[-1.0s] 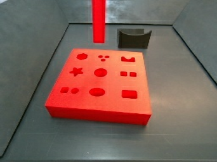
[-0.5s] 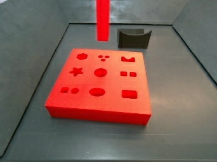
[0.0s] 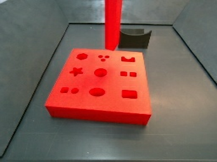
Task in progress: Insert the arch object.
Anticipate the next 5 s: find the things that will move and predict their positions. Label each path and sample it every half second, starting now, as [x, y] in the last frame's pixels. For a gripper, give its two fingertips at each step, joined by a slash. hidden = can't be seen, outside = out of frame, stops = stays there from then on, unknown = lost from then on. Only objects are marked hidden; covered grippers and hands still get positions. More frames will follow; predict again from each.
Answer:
red arch peg: [113, 21] [111, 26] [110, 29] [114, 27] [122, 30] [132, 33] [132, 33] [133, 34] [133, 33] [132, 39] [131, 44]
gripper: outside [120, 10]/[106, 5] [116, 19]/[106, 12] [118, 16]/[112, 8] [125, 16]/[123, 10] [135, 21]/[136, 14] [134, 22]/[135, 17] [134, 23]/[135, 17] [135, 23]/[136, 17] [136, 23]/[136, 17] [134, 33]/[134, 27]

